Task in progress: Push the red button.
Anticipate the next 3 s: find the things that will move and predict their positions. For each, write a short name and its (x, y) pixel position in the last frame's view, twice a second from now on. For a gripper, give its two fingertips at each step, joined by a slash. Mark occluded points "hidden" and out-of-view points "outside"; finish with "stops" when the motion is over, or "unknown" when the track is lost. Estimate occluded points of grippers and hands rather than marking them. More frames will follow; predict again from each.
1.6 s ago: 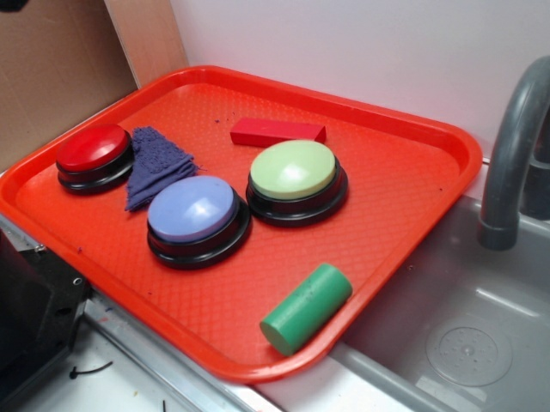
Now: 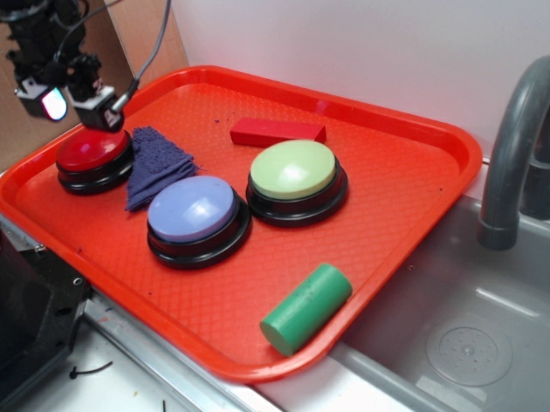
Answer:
robot's right gripper: (61, 115)/(108, 123) (64, 138)/(109, 146) (65, 134)/(111, 143) (49, 89)/(97, 95) (52, 79)/(100, 83) (53, 68)/(101, 71) (53, 61)/(103, 64)

